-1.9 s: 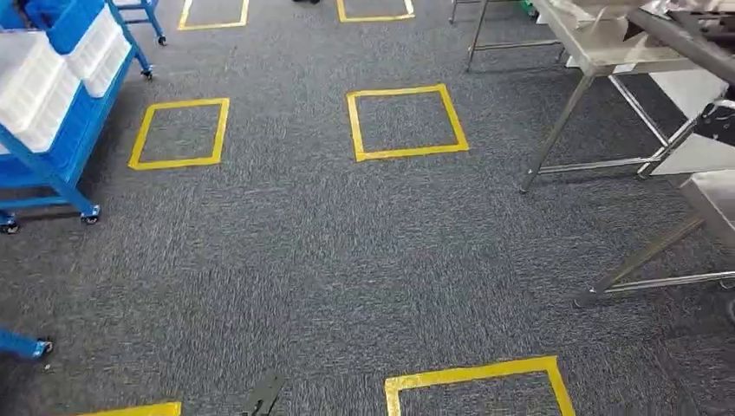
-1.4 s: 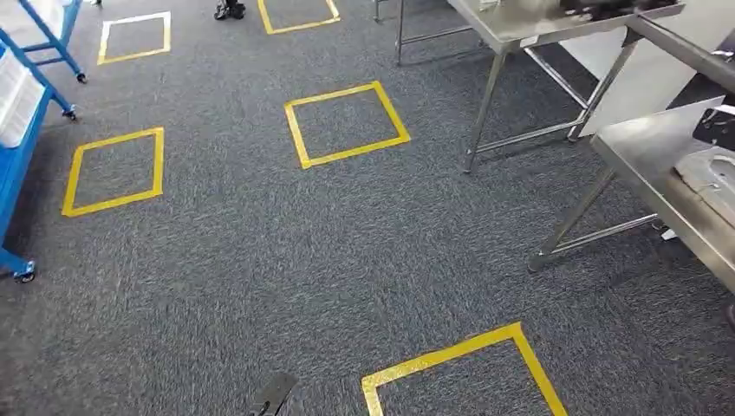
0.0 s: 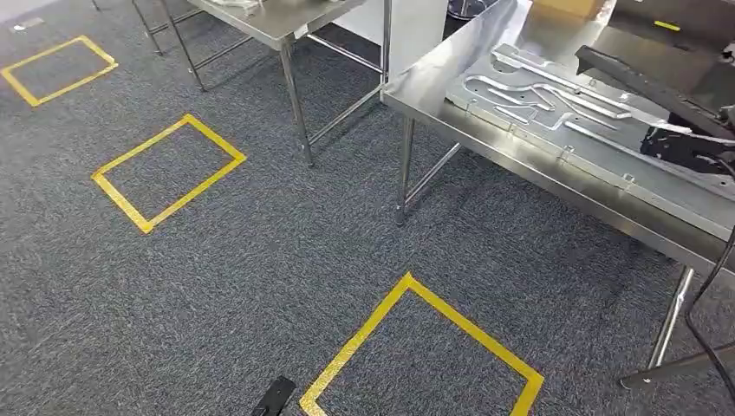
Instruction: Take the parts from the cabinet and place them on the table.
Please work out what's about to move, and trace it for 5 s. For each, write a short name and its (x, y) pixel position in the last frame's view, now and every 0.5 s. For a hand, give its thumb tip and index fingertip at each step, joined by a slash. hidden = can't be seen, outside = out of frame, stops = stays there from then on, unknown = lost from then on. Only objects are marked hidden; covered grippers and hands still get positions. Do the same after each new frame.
black plastic license plate holder: (675, 97) (672, 103) (678, 109) (689, 114) (701, 118) (698, 118) (690, 108) (669, 95) (563, 97) (497, 101) (546, 83)
right robot hand: (710, 129)/(718, 113) (705, 135)/(712, 117) (704, 138)/(711, 120) outside outside outside outside (682, 116)/(689, 97) (586, 119)/(592, 97) (519, 121)/(523, 99) (570, 103)/(576, 80)
human hand on the right: outside (646, 14)/(642, 22) (614, 5)/(610, 13) (614, 7)/(610, 15) (614, 8)/(610, 16) outside outside outside outside outside outside

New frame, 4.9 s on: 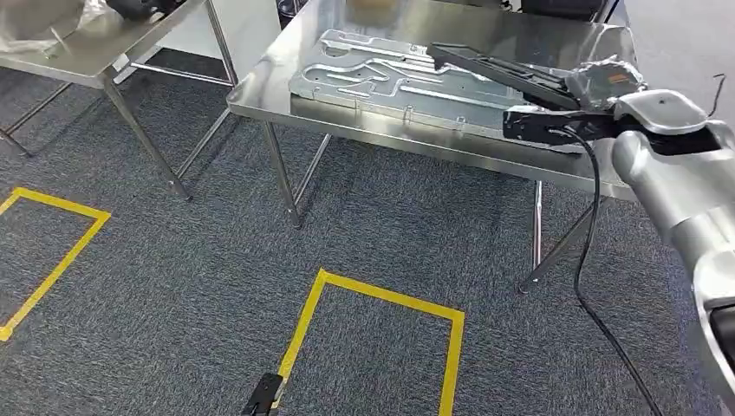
black plastic license plate holder: (537, 83) (579, 84) (586, 109) (533, 125) (520, 114) (481, 133) (441, 152) (402, 171) (403, 176) (428, 159) (487, 107)
right robot hand: (562, 103)/(567, 80) (604, 101)/(610, 78) (610, 125)/(616, 105) (552, 142)/(557, 121) (541, 131)/(546, 110) (501, 150)/(505, 129) (461, 169)/(464, 149) (421, 188)/(424, 168) (421, 193)/(423, 171) (447, 174)/(449, 152) (510, 121)/(513, 98)

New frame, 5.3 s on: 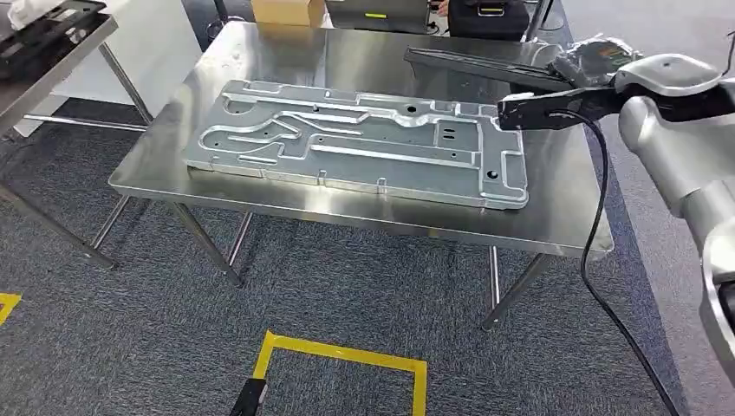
black plastic license plate holder: (523, 76) (523, 91) (530, 104) (528, 117) (467, 159) (408, 195) (405, 197) (412, 202) (420, 208) stops
right robot hand: (548, 88)/(552, 66) (545, 103)/(549, 81) (551, 115)/(556, 93) (548, 133)/(552, 112) (481, 177)/(484, 156) (419, 212)/(421, 191) (416, 214)/(417, 193) (414, 216)/(413, 197) (415, 221)/(407, 197) (420, 223)/(409, 194) (427, 207)/(414, 177)
human hand on the left: outside outside (407, 1)/(410, 7) (419, 1)/(423, 8) stops
human hand on the right: (441, 6)/(439, 14) (442, 13)/(439, 22) (430, 22)/(427, 32) (434, 31)/(431, 41) (438, 36)/(435, 46) stops

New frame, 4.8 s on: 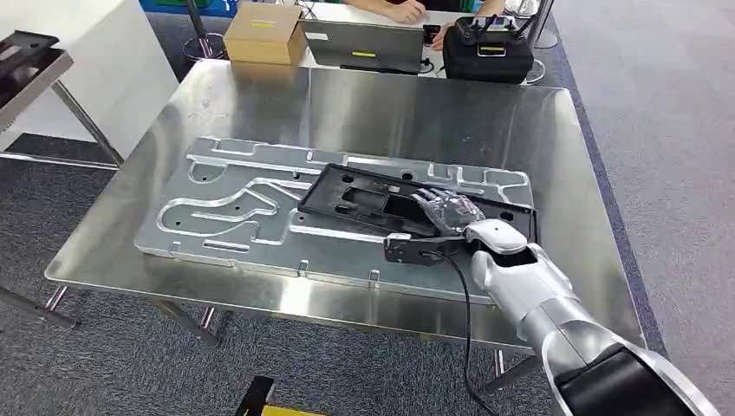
black plastic license plate holder: (421, 209) (421, 213) (422, 214) (423, 214) (427, 212) (441, 194) (469, 176) (466, 147) (494, 124) (480, 103) (483, 84)
right robot hand: (423, 223)/(411, 194) (434, 183)/(419, 150) (435, 176)/(419, 142) (434, 177)/(417, 143) (430, 178)/(413, 146) (424, 183)/(408, 151) (416, 190)/(401, 159) (425, 205)/(410, 174) (426, 221)/(409, 192) (446, 308)/(436, 277) outside
human hand on the right: (435, 38)/(432, 48) (436, 37)/(433, 47) (437, 37)/(434, 48) (437, 38)/(435, 48) (439, 38)/(436, 48) (447, 32)/(443, 43) (463, 24)/(459, 33) (462, 13)/(458, 22) (479, 3)/(475, 11) outside outside

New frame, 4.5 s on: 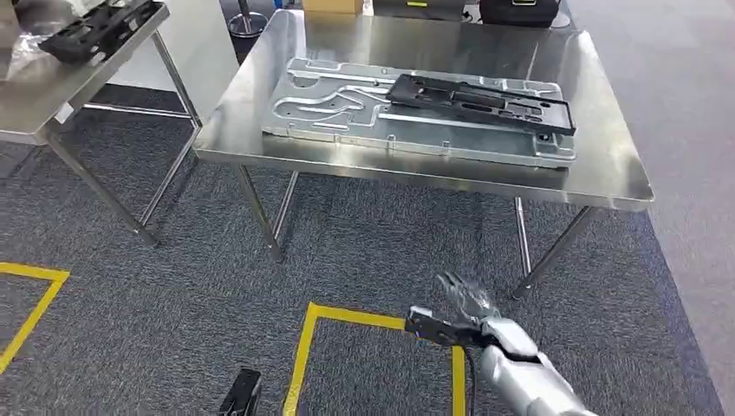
black plastic license plate holder: (480, 103) (483, 84) (486, 64) (504, 59) (539, 65) (606, 81) (673, 98) (726, 130) hidden hidden hidden

